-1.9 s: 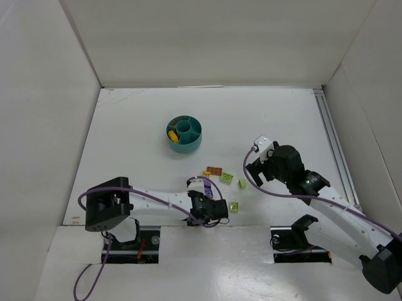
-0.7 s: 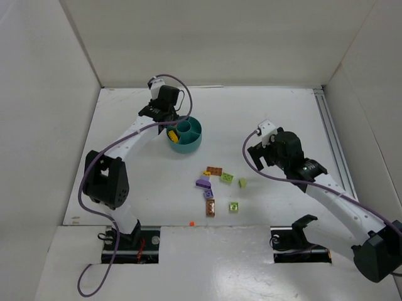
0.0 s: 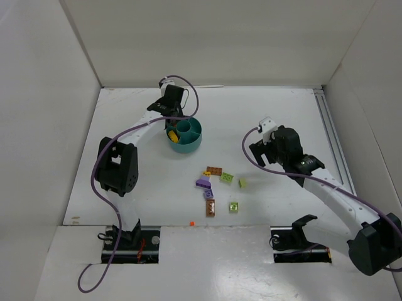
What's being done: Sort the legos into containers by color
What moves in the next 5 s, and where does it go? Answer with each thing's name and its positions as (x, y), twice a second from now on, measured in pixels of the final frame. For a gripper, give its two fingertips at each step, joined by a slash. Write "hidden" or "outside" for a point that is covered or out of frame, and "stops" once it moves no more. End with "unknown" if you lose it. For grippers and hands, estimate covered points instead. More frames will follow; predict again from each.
robot's left gripper: (174, 117)/(178, 116) (172, 120)/(178, 118) (150, 112)/(172, 104) (147, 162)/(168, 151) (147, 166)/(168, 154) (149, 166)/(170, 155) (149, 166)/(170, 155) (149, 166)/(170, 155) (149, 166)/(170, 155) (144, 166)/(165, 153) (133, 149)/(150, 131)
robot's right gripper: (257, 154)/(276, 142) (256, 155)/(275, 143) (234, 161)/(246, 143) (204, 221)/(201, 201) (197, 228)/(194, 214) (191, 230)/(188, 219) (190, 227)/(188, 221) (189, 222)/(189, 221) (192, 217)/(191, 216) (185, 183)/(185, 181) (171, 121)/(171, 120)

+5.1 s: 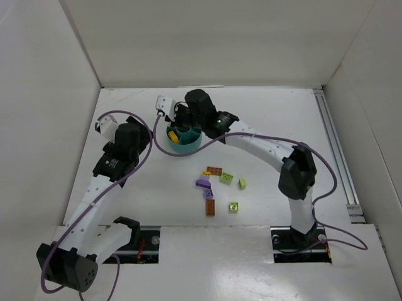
lime green sloped lego: (242, 182) (242, 182) (242, 182) (242, 182) (242, 182) (242, 182) hidden hidden hidden hidden (195, 130)
robot's left gripper: (131, 147)/(147, 130) (129, 143)/(144, 125) (133, 145)/(149, 128) (134, 145)/(151, 129) (158, 148)/(178, 138) (180, 184)/(202, 180) (174, 185)/(196, 178) (159, 166)/(178, 153) (148, 158)/(167, 144) (145, 154)/(163, 141) (146, 155)/(165, 142)
robot's right gripper: (170, 118)/(170, 117) (169, 122)/(169, 121) (171, 122)/(172, 121) (171, 126)/(172, 118) (195, 117)/(207, 95) (236, 176)/(250, 161) (240, 185)/(253, 176) (241, 185)/(245, 182) (216, 130)/(220, 126) (198, 125)/(201, 121) (194, 127)/(199, 120)

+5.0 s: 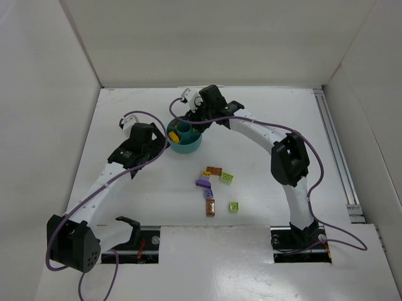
small lime green lego: (234, 206) (234, 206) (234, 206) hidden hidden hidden hidden hidden (199, 130) (199, 130) hidden
robot's left gripper: (146, 155)/(165, 142) (149, 153)/(169, 142) (159, 159)/(179, 151) (164, 165)/(185, 158) (163, 165)/(183, 157) (161, 164)/(182, 156) (158, 160)/(179, 152) (156, 161)/(177, 153) (160, 160)/(180, 152) (165, 165)/(185, 157) (161, 167)/(181, 158)
robot's right gripper: (194, 127)/(199, 120) (204, 128)/(213, 116) (226, 195)/(235, 177) (230, 212)/(237, 197) (230, 205)/(234, 198) (203, 137)/(207, 130) (194, 125)/(198, 118) (195, 134)/(201, 120) (227, 175)/(232, 161) (224, 183)/(230, 170) (224, 181)/(227, 174)

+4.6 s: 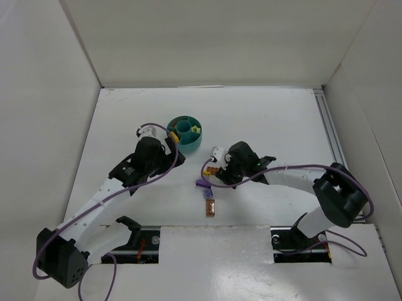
robot's left gripper: (164, 166)/(184, 157) (161, 167)/(181, 158) (158, 160)/(178, 150) (159, 158)/(179, 149) (159, 158)/(180, 150) (161, 158)/(181, 150) (182, 166)/(203, 166) (200, 190)/(222, 190) (203, 195)/(218, 194) (208, 192)/(215, 191) (205, 160)/(212, 159)
robot's right gripper: (224, 182)/(229, 171) (222, 175)/(225, 169) (198, 130)/(201, 124) (196, 125)/(200, 120) (194, 128)/(199, 122) (194, 130)/(200, 121) (226, 125)/(237, 113) (254, 150)/(267, 139) (263, 153)/(276, 143) (265, 154)/(278, 144) (266, 153)/(280, 144)

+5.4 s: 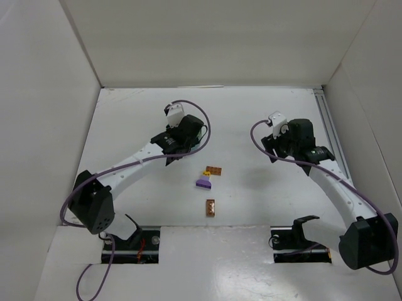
robot's left gripper: (186, 139)/(192, 137) (182, 135)/(188, 132) (181, 139)/(187, 136) (178, 140)/(189, 135) (176, 138)/(198, 131) (166, 170)/(186, 163) (174, 180)/(194, 174) (193, 183)/(215, 185) (197, 181)/(214, 184) (198, 182)/(212, 185) (201, 174)/(214, 179)
robot's right gripper: (266, 151)/(279, 142) (267, 151)/(280, 142) (266, 149)/(279, 140) (265, 148)/(277, 139) (242, 158)/(250, 143) (209, 188)/(213, 173) (212, 190)/(219, 177) (240, 175)/(250, 164) (248, 172)/(258, 162) (250, 172)/(260, 161) (248, 176)/(256, 163)

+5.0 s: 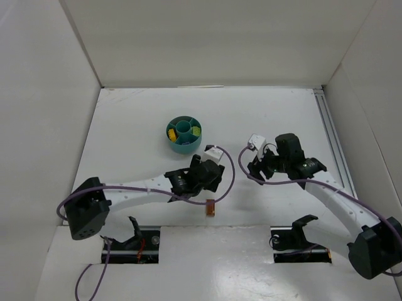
large purple lego: hidden (224, 176) (223, 174) (222, 173) (221, 172) (222, 170) (223, 167) (219, 172) hidden hidden hidden
small yellow lego: hidden (234, 172) (232, 171) (230, 169) (229, 166) (229, 162) (229, 157) (237, 147) (225, 127) (181, 119) (171, 127)
robot's left gripper: (202, 172)/(215, 178) (220, 171)/(228, 186) (218, 172)/(225, 187) (217, 167)/(224, 182) (216, 165)/(224, 180) (215, 163)/(224, 177) (218, 159)/(227, 173) (212, 166)/(222, 179) (163, 157)/(177, 152) (146, 170)/(156, 160) (145, 172)/(155, 162)
robot's right gripper: (247, 176)/(255, 162) (245, 175)/(248, 155) (237, 176)/(240, 166) (231, 171)/(236, 166) (227, 167)/(231, 163) (226, 165)/(229, 164) (230, 159)/(232, 157) (237, 149)/(239, 146) (225, 130)/(229, 124) (178, 122)/(179, 114) (169, 128)/(168, 121)

